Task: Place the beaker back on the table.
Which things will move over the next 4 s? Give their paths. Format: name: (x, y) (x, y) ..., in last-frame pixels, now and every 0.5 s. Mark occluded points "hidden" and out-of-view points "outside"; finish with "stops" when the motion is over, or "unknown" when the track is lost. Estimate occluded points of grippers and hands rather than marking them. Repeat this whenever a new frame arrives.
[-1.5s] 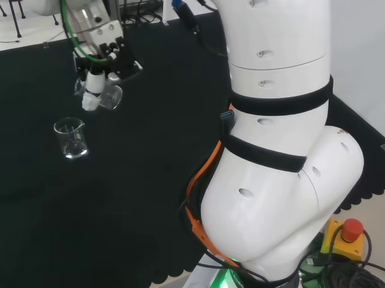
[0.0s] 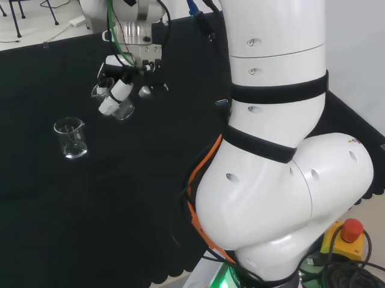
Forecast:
clear glass beaker: (114, 100) (118, 107) (123, 115) (125, 118) (127, 122) stops
robot's hand: (144, 98) (147, 105) (151, 111) (154, 116) (155, 119) (156, 119) (157, 115) (159, 110) (160, 99)

